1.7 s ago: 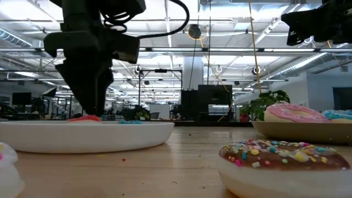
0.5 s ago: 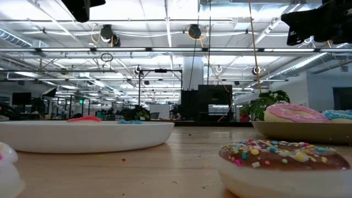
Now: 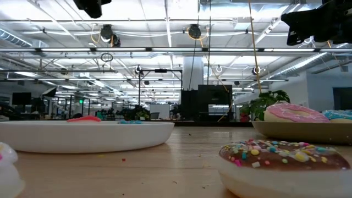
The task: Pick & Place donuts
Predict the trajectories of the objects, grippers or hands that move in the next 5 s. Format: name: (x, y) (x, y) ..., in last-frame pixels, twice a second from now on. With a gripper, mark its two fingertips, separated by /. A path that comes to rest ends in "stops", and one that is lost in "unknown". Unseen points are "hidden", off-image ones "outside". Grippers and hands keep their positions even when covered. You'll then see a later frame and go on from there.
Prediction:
white frosted sprinkle donut: (5, 172) (5, 172) (5, 172) (5, 172) (5, 172) (5, 172) (5, 172) (5, 172) (2, 173) (3, 172) (7, 150)
robot's left gripper: (98, 17)/(97, 16) outside outside outside (38, 19)/(8, 2) (80, 36)/outside (61, 34)/outside (60, 123)/outside (37, 149)/outside (18, 154)/outside outside

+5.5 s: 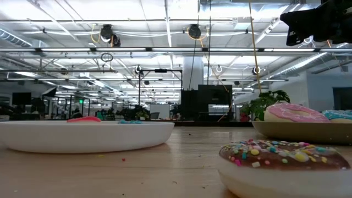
white frosted sprinkle donut: hidden hidden hidden hidden (143, 107) (140, 115) (136, 128) stops
robot's left gripper: outside outside outside (101, 13)/(100, 12) (128, 106)/(128, 106) (141, 117)/(135, 118) (143, 85)/(132, 77) outside outside outside (72, 30)/(72, 30)

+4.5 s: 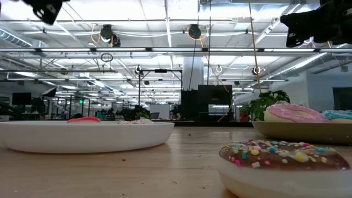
chocolate sprinkle donut: (286, 170) (286, 170) (286, 170) (286, 170) (286, 170) (286, 170) (286, 170) (285, 170) (283, 170) (282, 163) hidden
robot's left gripper: outside (72, 30)/(72, 30) (71, 28)/(70, 27) (74, 29)/(74, 29) (78, 32)/(77, 31) (78, 32)/(78, 32) (78, 32)/(77, 32) (78, 35)/(77, 34) stops
robot's right gripper: (285, 14)/(285, 14) (280, 8)/(280, 8) outside outside outside outside/(198, 48) outside/(217, 103) (336, 150)/(201, 137) outside/(201, 171) outside/(209, 177) (266, 72)/(199, 92)

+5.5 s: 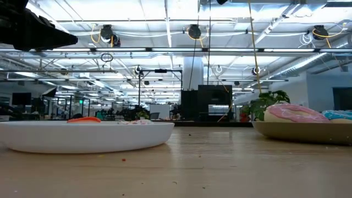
chocolate sprinkle donut: hidden (210, 1) (144, 0) (81, 79) (71, 81) (66, 77) (74, 92) (83, 112) (78, 122) (74, 128) (71, 131)
robot's left gripper: (78, 37)/(77, 37) (78, 37)/(77, 37) (78, 39)/(77, 38) (72, 31)/(71, 31) stops
robot's right gripper: outside outside/(187, 9) outside (60, 83)/(70, 91) (47, 75)/(59, 84) (47, 76)/(59, 84) (52, 89)/(65, 97) (64, 111)/(77, 117) (58, 131)/(71, 133) (50, 127)/(71, 132) (52, 81)/(74, 96)

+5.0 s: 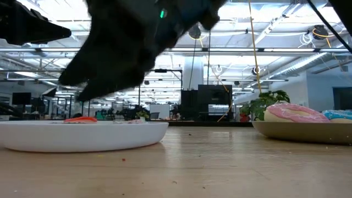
robot's left gripper: (71, 30)/(70, 30) (71, 31)/(70, 30) (75, 22)/(75, 21) (67, 8)/(67, 8) (70, 17)/(70, 17) (79, 26)/(79, 26) (82, 47)/(82, 47) (84, 46)/(84, 46) (85, 52)/(84, 51) stops
robot's right gripper: (52, 81)/(74, 96) outside outside outside (294, 32)/(294, 32) (286, 30)/(286, 30) (279, 50)/(279, 50) (280, 43)/(280, 43) stops

